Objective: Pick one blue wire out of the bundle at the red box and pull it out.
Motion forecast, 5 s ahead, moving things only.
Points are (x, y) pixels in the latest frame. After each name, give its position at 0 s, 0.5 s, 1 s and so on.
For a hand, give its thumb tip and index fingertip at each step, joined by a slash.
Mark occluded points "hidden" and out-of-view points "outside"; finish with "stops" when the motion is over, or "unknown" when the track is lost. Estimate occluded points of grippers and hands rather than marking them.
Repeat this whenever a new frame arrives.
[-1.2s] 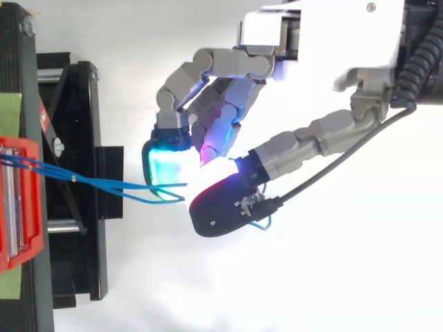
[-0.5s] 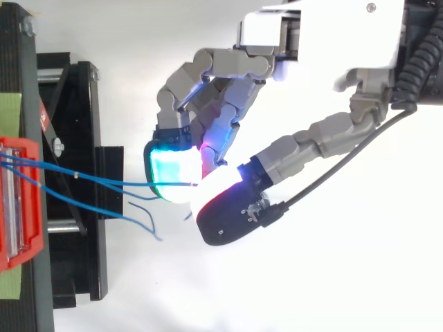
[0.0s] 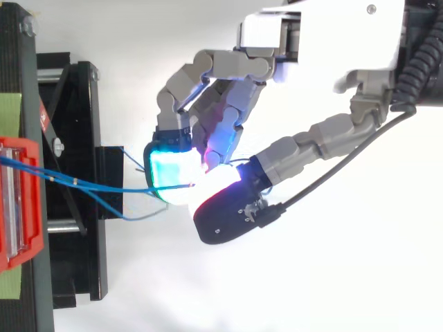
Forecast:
blue wire: (136, 190) (139, 196) (143, 199) stops
blue wire: (97, 196) (97, 191) (93, 187) (90, 187) stops
robot hand with glowing fingertips: (197, 206)/(183, 194) (200, 210)/(186, 199) (204, 211)/(189, 202) stops

